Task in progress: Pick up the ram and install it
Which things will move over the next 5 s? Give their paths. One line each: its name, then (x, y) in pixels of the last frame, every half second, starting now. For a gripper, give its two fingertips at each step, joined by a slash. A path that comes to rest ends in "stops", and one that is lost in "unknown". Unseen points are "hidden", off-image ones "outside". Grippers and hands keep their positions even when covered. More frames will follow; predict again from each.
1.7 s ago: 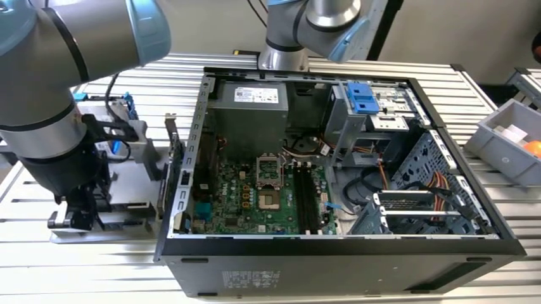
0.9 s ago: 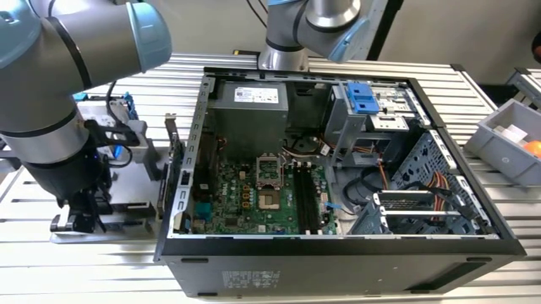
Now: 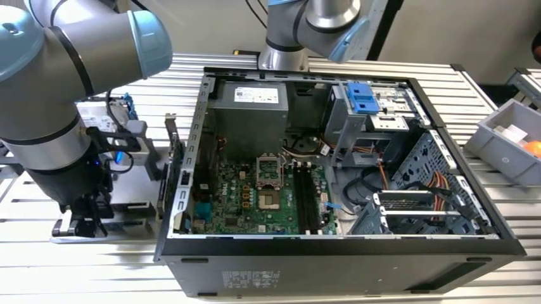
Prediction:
gripper: (103, 227)/(103, 227) (104, 229)/(104, 229) (104, 229)/(104, 229) (104, 229)/(104, 229) (107, 215)/(98, 240) (110, 203)/(92, 250) stops

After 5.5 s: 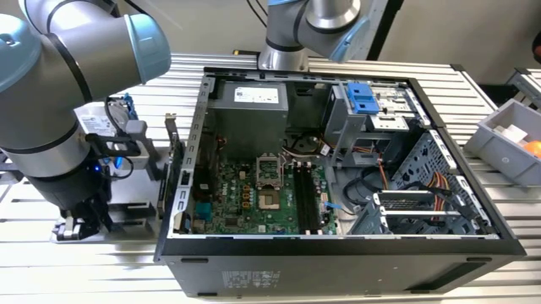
gripper: (109, 203)/(93, 250) (109, 203)/(93, 250) (104, 229)/(104, 229) (104, 229)/(104, 229) (104, 229)/(104, 229) (104, 229)/(104, 229) (104, 229)/(104, 229) (103, 228)/(103, 228) (101, 226)/(101, 226) stops

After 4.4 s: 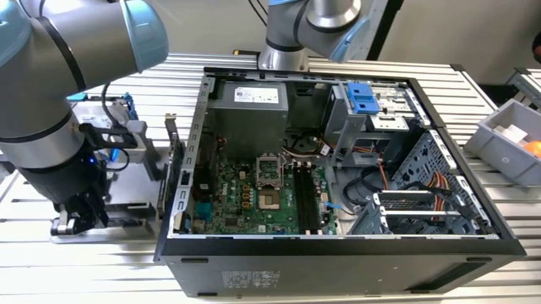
RAM stick: (96, 222) (95, 221) (93, 219) (93, 218) (91, 217) (90, 216) (89, 215) (88, 213) (87, 211) stops
gripper: (100, 225)/(100, 225) (99, 223)/(99, 223) (98, 222)/(98, 222) (97, 221)/(97, 221) (96, 220)/(96, 220) (95, 219)/(95, 219) (93, 217)/(93, 217) (92, 216)/(92, 216) (91, 214)/(91, 214) stops

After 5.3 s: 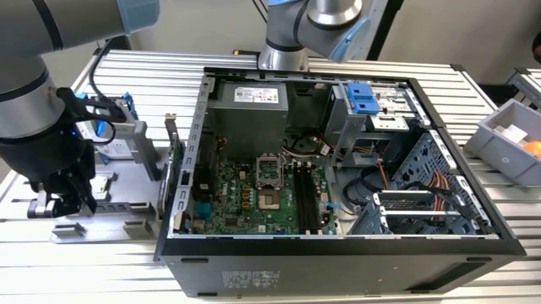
RAM stick: (84, 209) (82, 207) (81, 205) (80, 204) (79, 201) (77, 198) (75, 195) (73, 192) (71, 188) (69, 185) (66, 182)
gripper: (88, 210)/(88, 210) (86, 208)/(86, 208) (84, 206)/(84, 206) (83, 204)/(83, 204) (83, 202)/(83, 202) (82, 200)/(82, 200) (80, 197)/(80, 197) (77, 194)/(77, 194) (74, 190)/(74, 190) (72, 187)/(72, 187) (69, 184)/(69, 184)

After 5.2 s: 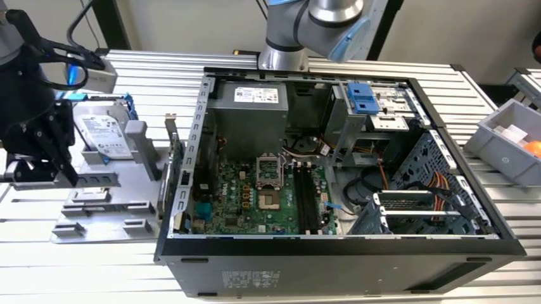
RAM stick: (65, 181) (63, 179) (62, 178) (61, 177) (58, 175) (55, 172) (51, 169) (49, 166) (46, 163) (44, 160) (42, 159)
gripper: (68, 182)/(68, 182) (66, 180)/(66, 180) (64, 178)/(64, 178) (63, 177)/(63, 177) (61, 175)/(61, 175) (59, 172)/(59, 172) (56, 169)/(56, 169) (54, 167)/(54, 167) (52, 164)/(52, 164) (49, 161)/(49, 161) (47, 159)/(47, 159)

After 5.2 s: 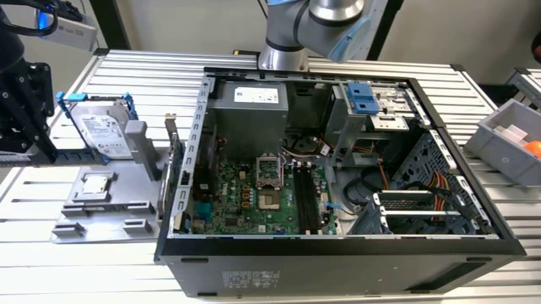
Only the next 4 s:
RAM stick: (41, 158) (41, 158) (41, 158) (44, 158) (51, 158) (59, 158) (68, 158) (77, 157) (85, 154)
gripper: (47, 159)/(47, 159) (47, 159)/(47, 159) (47, 159)/(47, 159) (48, 159)/(48, 159) (55, 159)/(55, 159) (64, 159)/(64, 159) (72, 159)/(72, 159) (82, 158)/(82, 158) (91, 154)/(91, 154)

